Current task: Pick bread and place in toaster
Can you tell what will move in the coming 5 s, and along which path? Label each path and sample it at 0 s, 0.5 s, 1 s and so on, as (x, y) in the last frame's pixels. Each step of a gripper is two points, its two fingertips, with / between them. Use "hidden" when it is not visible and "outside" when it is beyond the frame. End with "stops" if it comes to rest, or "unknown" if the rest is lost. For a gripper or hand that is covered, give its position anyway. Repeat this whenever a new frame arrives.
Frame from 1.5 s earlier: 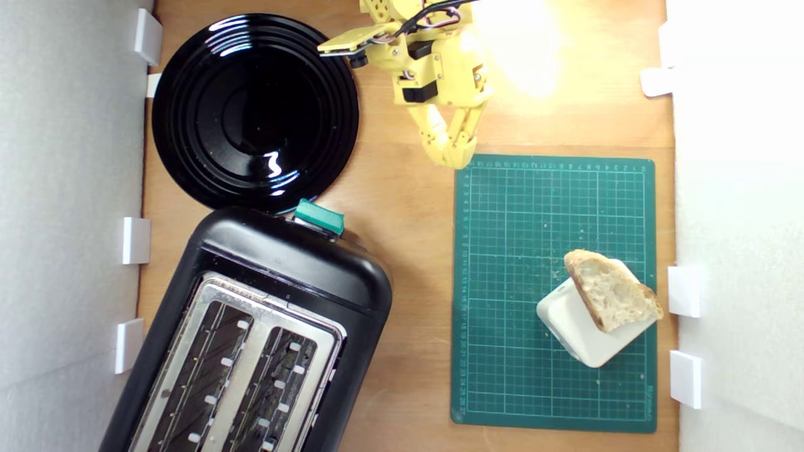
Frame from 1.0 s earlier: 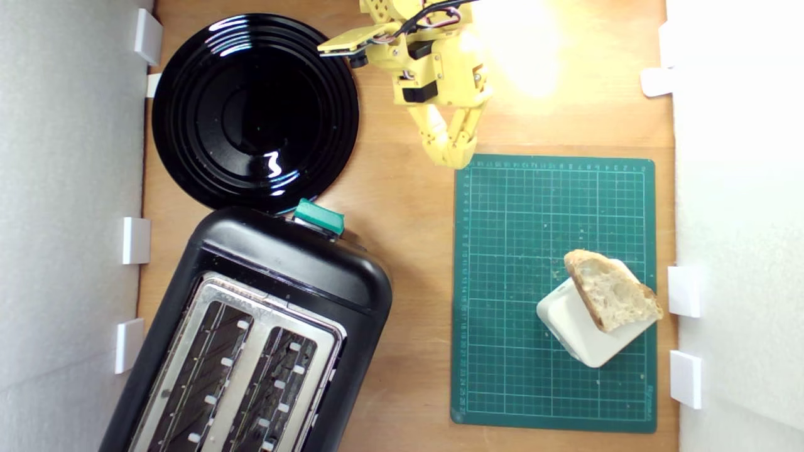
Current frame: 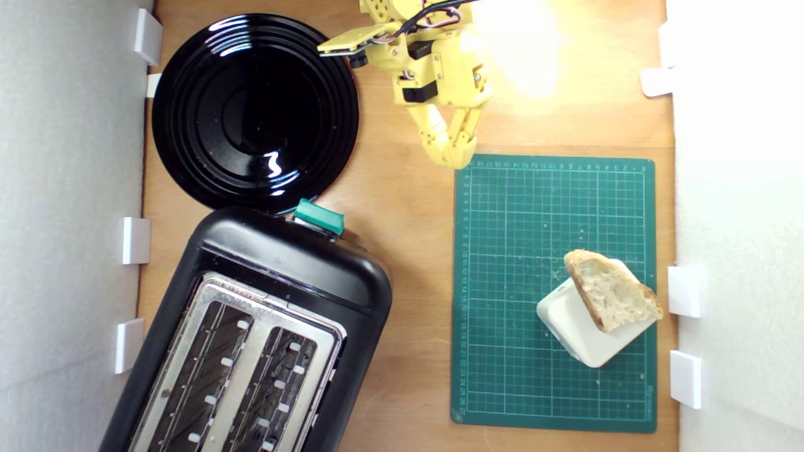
robot's right gripper: (455, 173)/(452, 172) (455, 173)/(452, 172) (455, 173)/(451, 172) (471, 191)/(468, 189) (544, 219)/(541, 217) (521, 225)/(519, 223) (541, 219)/(537, 217) (543, 213)/(539, 211) (531, 213)/(528, 212) (551, 225)/(531, 220) (547, 220)/(526, 213)

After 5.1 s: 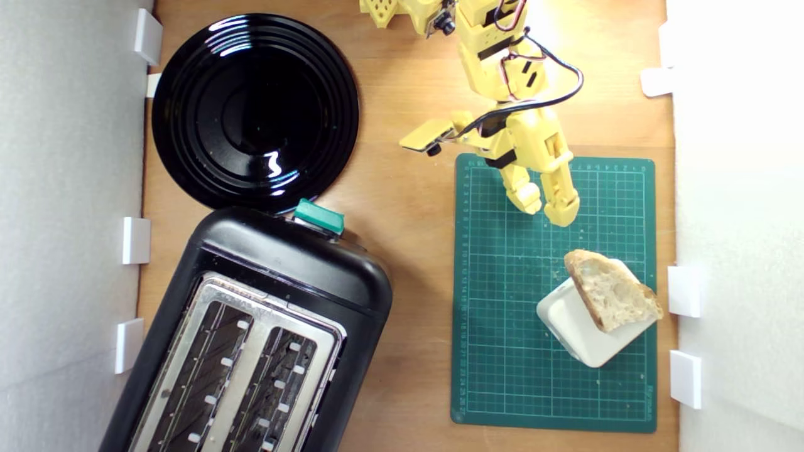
robot's right gripper: (547, 219)/(526, 213) (553, 228)/(525, 219) (558, 227)/(528, 223) (567, 234)/(537, 232) (574, 243)/(544, 241) (581, 253)/(551, 251) (585, 265)/(556, 263) (590, 271)/(561, 270) (595, 275)/(565, 275) (591, 272)/(566, 273) (579, 263)/(569, 264)

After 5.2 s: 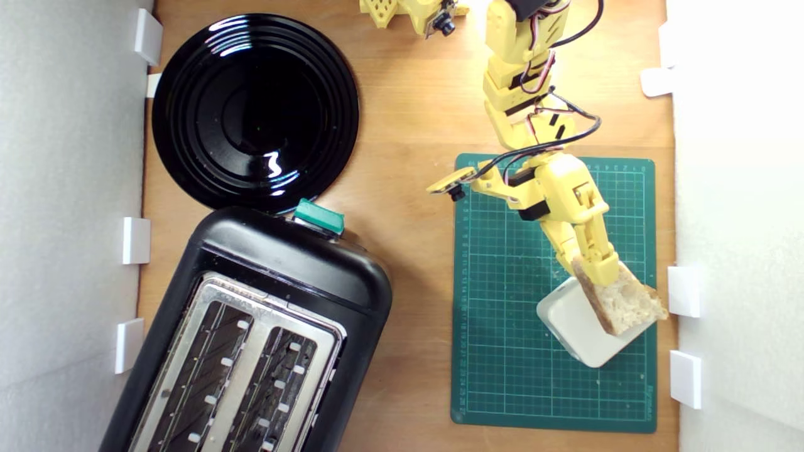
slice of bread: (618, 295) (618, 295) (612, 308) (606, 321) (601, 334) (494, 320) (387, 306) (297, 291) (260, 274) (233, 276) (212, 288)
robot's right gripper: (578, 262)/(569, 262) (578, 262)/(569, 262) (560, 284)/(552, 287) (598, 321)/(584, 325) (576, 329)/(551, 329) (504, 343)/(468, 340) (400, 300)/(362, 290) (308, 284)/(273, 269) (279, 265)/(248, 248) (252, 281)/(222, 262) (223, 291)/(195, 270)

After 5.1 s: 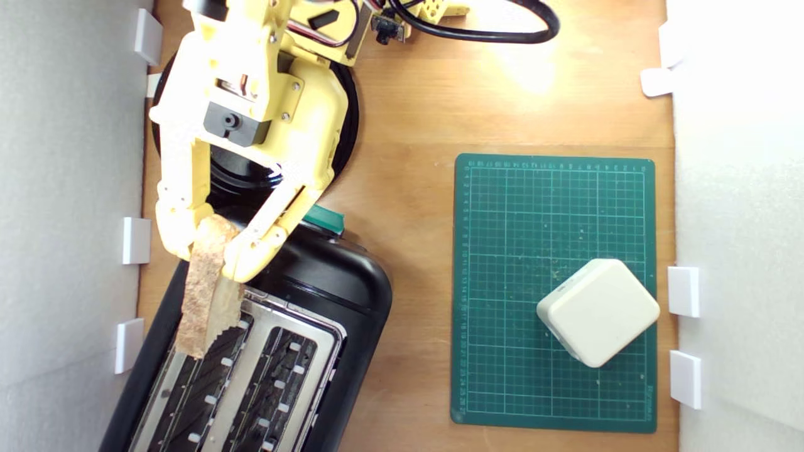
slice of bread: (210, 290) (212, 301) (201, 308) (206, 322) (208, 338) (207, 343) (207, 350) (208, 355) (211, 353) (211, 352) (221, 356)
robot's right gripper: (224, 294)/(196, 273) (224, 308)/(198, 287) (210, 312)/(186, 291) (226, 329)/(203, 309) (242, 339)/(221, 320) (235, 348)/(216, 328) (222, 349)/(204, 329) (203, 354)/(186, 333) (212, 361)/(189, 335) (220, 375)/(188, 340) (220, 372)/(182, 334)

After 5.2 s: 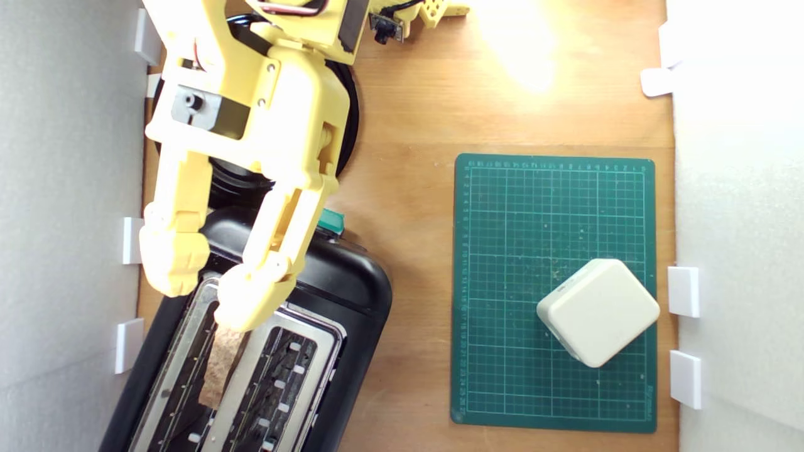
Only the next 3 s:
robot's right gripper: (218, 357)/(180, 320) (377, 323)/(346, 295) (435, 249)/(414, 228) (439, 213)/(422, 197) (430, 191)/(425, 187) (421, 181)/(420, 179) (420, 173)/(419, 172)

